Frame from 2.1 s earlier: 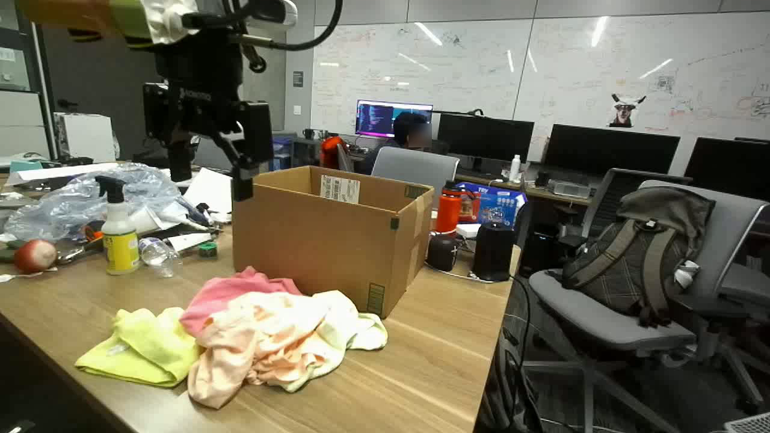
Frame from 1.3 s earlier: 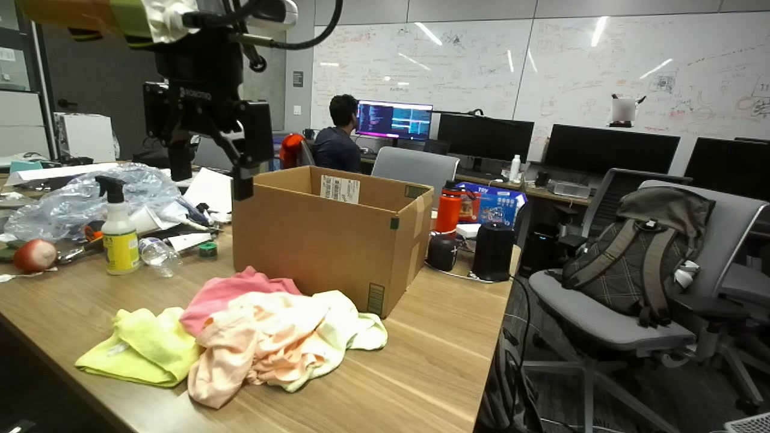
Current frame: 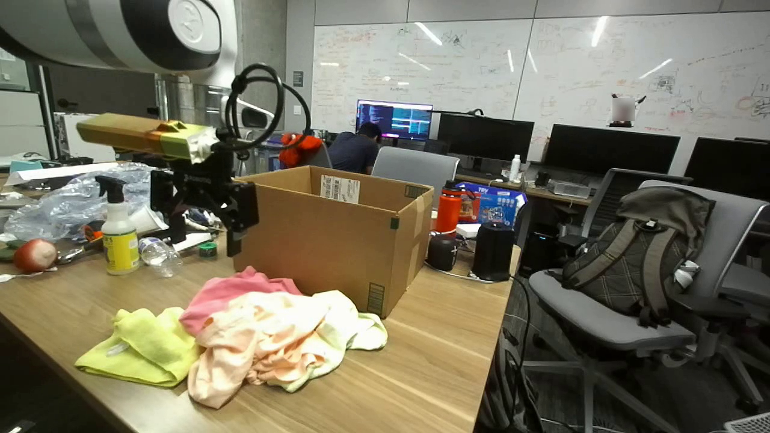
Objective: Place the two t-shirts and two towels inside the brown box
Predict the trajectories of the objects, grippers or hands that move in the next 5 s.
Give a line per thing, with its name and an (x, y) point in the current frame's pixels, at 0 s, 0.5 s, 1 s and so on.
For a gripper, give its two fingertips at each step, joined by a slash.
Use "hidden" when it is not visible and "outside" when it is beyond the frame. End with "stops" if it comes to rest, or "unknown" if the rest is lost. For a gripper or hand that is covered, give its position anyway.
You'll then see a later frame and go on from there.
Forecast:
peach t-shirt: (259, 344) (259, 344) (259, 344) (259, 344) (259, 344) (259, 344) (259, 344) (258, 344) (258, 346) (260, 343) (269, 327)
gripper: (233, 253)/(181, 243) (231, 285)/(185, 273) (251, 288)/(210, 275) (264, 317)/(226, 304) (248, 322)/(211, 307) (247, 328)/(211, 313) (271, 322)/(236, 307) (270, 340)/(234, 325) (263, 352)/(229, 338) (268, 335)/(255, 331) (295, 277)/(295, 277)

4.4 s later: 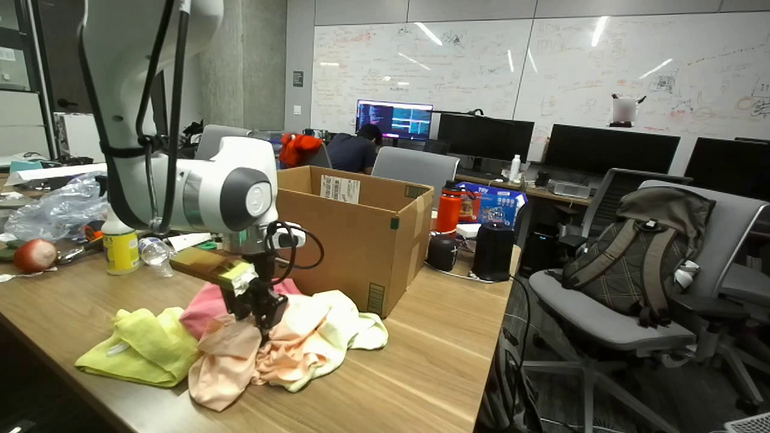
peach t-shirt: (259, 346) (267, 330) (276, 314) (295, 267) (313, 210) (319, 153) (318, 117) (317, 113) (316, 110) (327, 93) (347, 122)
gripper: (263, 343)/(246, 336) (289, 289)/(289, 289) (305, 240)/(304, 240) (316, 167)/(316, 168) (324, 87)/(324, 87) (332, 28)/(332, 28) outside (325, 3)/(325, 4) (323, 9)/(323, 9) outside outside

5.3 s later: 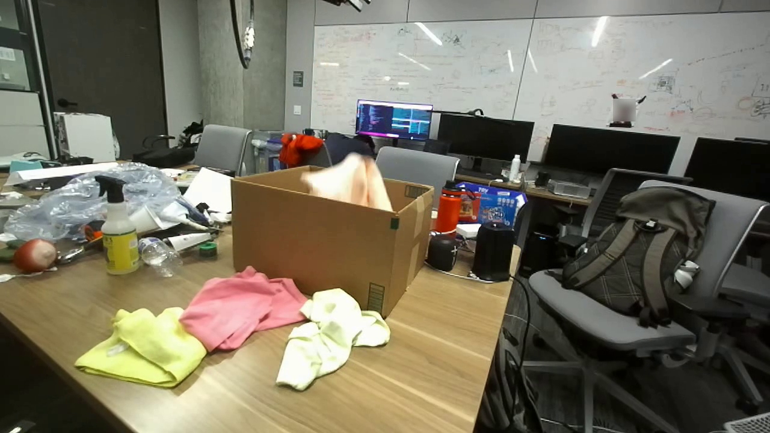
gripper: (371, 0)/(363, 8) (372, 3)/(351, 25) (366, 4)/(341, 29) (360, 27)/(330, 45) (345, 87)/(313, 95) (327, 149)/(295, 151) (304, 186)/(270, 184) (280, 212)/(246, 207) (249, 229)/(213, 225) (235, 249)/(198, 243) (231, 263)/(195, 254)

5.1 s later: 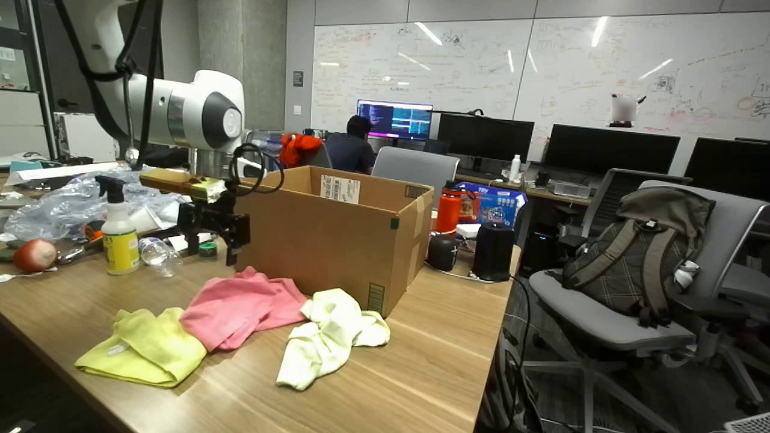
pink t-shirt: (239, 308) (239, 308) (239, 308) (239, 308) (239, 308) (240, 310) (245, 304) (254, 290) (264, 275) (282, 250) (302, 203)
yellow towel: (144, 349) (144, 349) (144, 349) (144, 349) (144, 349) (144, 350) (161, 341) (191, 324) (221, 307) (259, 269) (285, 215)
gripper: (231, 264)/(195, 255) (229, 282)/(194, 272) (220, 301)/(186, 290) (214, 312)/(181, 300) (218, 320)/(186, 307) (221, 335)/(189, 322) (218, 339)/(194, 328) (222, 322)/(215, 320) (255, 277)/(250, 276) (280, 227)/(275, 227) (299, 169)/(295, 169)

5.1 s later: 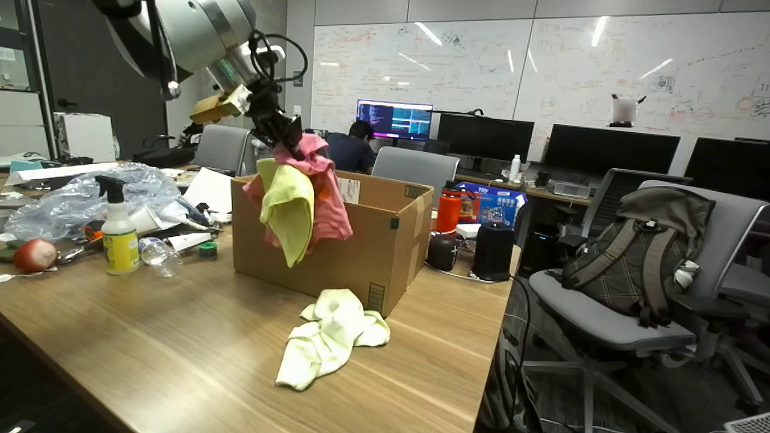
pink t-shirt: (304, 196) (316, 128) (325, 100) (316, 112) (318, 122) (326, 126) (328, 127) (334, 213) hidden hidden hidden
yellow towel: (288, 208) (302, 139) (310, 113) (302, 120) (303, 127) (312, 130) (318, 132) (309, 205) hidden hidden hidden
gripper: (301, 160)/(297, 161) (312, 88)/(307, 90) (321, 51)/(316, 53) (316, 74)/(311, 76) (321, 82)/(316, 84) (330, 85)/(325, 87) (333, 89)/(328, 91) (343, 91)/(327, 97) (349, 90)/(323, 101) (339, 89)/(311, 103) (319, 108)/(291, 121)

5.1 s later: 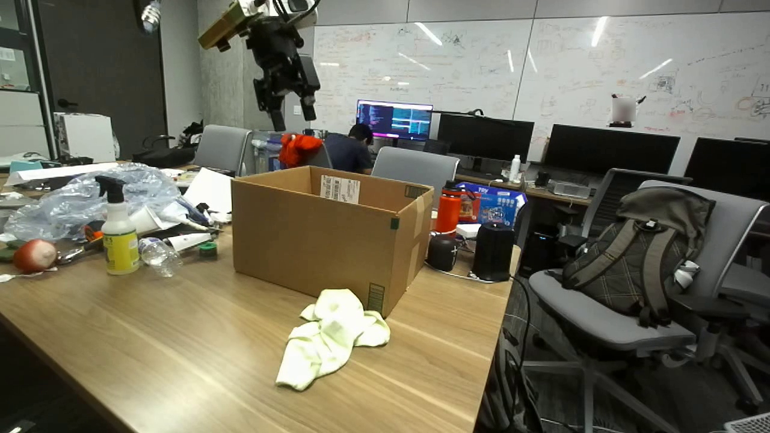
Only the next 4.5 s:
gripper: (312, 120)/(284, 132) (297, 186)/(272, 187) (295, 237)/(271, 228) (285, 267)/(260, 256) (291, 293)/(267, 280) (295, 309)/(275, 292) (297, 330)/(279, 309) (297, 342)/(278, 319) (311, 331)/(292, 309) (327, 338)/(305, 317)

